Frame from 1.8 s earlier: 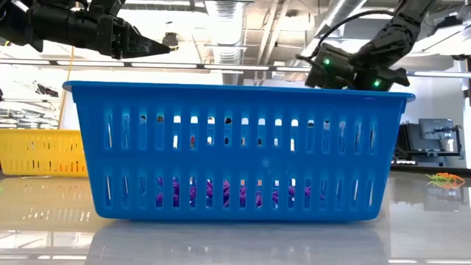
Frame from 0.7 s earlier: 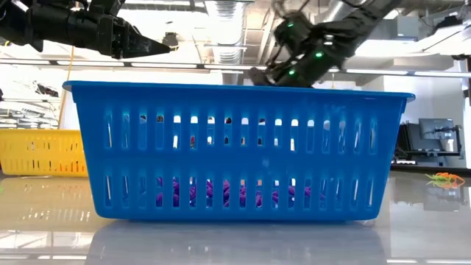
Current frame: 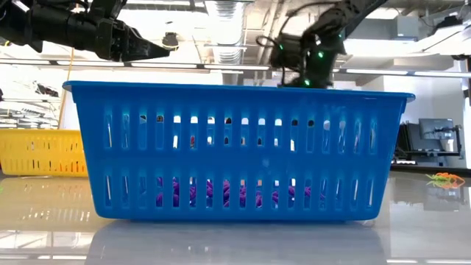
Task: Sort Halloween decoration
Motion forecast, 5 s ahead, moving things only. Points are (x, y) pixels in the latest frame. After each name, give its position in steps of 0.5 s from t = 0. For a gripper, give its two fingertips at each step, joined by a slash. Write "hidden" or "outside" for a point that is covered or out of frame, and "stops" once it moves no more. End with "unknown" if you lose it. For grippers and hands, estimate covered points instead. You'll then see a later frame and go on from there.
robot's left gripper: (170, 51)/(169, 52) (170, 52)/(169, 52) (169, 54)/(169, 54) (169, 53)/(169, 54) (151, 47)/(148, 46) (126, 19)/(119, 16) (128, 22)/(122, 18) stops
robot's right gripper: (291, 144)/(301, 143) (330, 169)/(340, 166) (346, 176)/(357, 173) (349, 185)/(358, 183) (352, 176)/(352, 176) (250, 98)/(251, 99) (129, 71)/(130, 72) (90, 105)/(97, 109) (171, 100)/(177, 109) (395, 105)/(386, 112) outside

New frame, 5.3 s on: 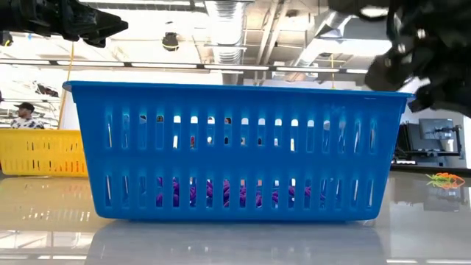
robot's left gripper: (127, 24)/(122, 21) (127, 30)/(121, 26) (128, 32)/(122, 29) (128, 32)/(122, 28) (128, 32)/(122, 28) (130, 34)/(125, 31) (135, 41)/(131, 38) stops
robot's right gripper: outside outside outside outside (265, 127)/(265, 127) (116, 64)/(117, 64) (90, 90)/(94, 91) (103, 95)/(113, 98) (143, 122)/(153, 126) (131, 157)/(147, 157) (145, 177)/(160, 175)

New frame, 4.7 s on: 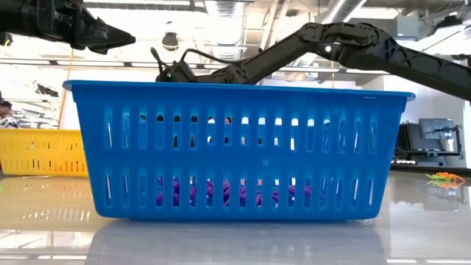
robot's right gripper: (136, 167)/(152, 166) (146, 176)/(156, 175) (131, 140)/(132, 140) (79, 118)/(83, 119) (93, 122)/(105, 124) (199, 127)/(201, 129) (289, 112)/(291, 114) (317, 161)/(327, 161) (325, 183)/(335, 181) (323, 167)/(324, 166) (311, 148)/(313, 148)

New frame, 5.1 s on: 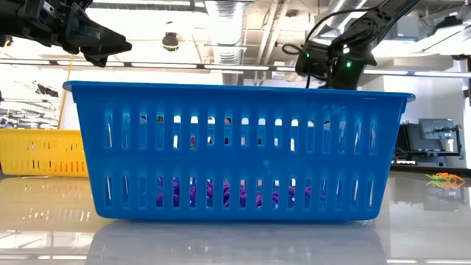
robot's left gripper: (131, 46)/(126, 40) (127, 22)/(119, 15) (117, 15)/(110, 7) (116, 28)/(107, 19) (120, 40)/(112, 33) (120, 40)/(112, 33) (120, 42)/(113, 34) (117, 74)/(110, 68) (122, 59)/(116, 52) (125, 61)/(120, 54) (127, 79)/(124, 74)
robot's right gripper: (317, 155)/(321, 154) (324, 160)/(330, 159) (331, 168)/(338, 166) (327, 166)/(338, 164) (329, 181)/(343, 178) (337, 184)/(339, 184) (336, 166)/(337, 165) (328, 152)/(328, 152) (318, 146)/(318, 146) (309, 139)/(310, 139) (322, 163)/(333, 162)

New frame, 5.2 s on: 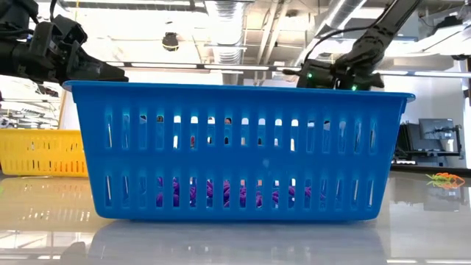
robot's right gripper: (321, 176)/(334, 172) (330, 179)/(336, 177) (325, 170)/(326, 170) (270, 124)/(271, 124) (254, 129)/(256, 129) (250, 127)/(261, 129) (272, 141)/(283, 139) (280, 168)/(292, 167) (286, 178)/(298, 178) (289, 186)/(291, 186) (283, 166)/(283, 166)

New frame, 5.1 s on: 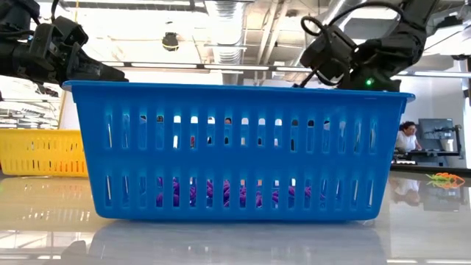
robot's right gripper: (283, 164)/(284, 164) (283, 164)/(292, 165) (275, 187)/(290, 185) (282, 183)/(283, 183) (283, 152)/(283, 152) (277, 114)/(277, 114) (273, 149)/(277, 150) (265, 179)/(277, 180) (271, 189)/(271, 189) (236, 129)/(236, 129) (231, 133)/(237, 134)

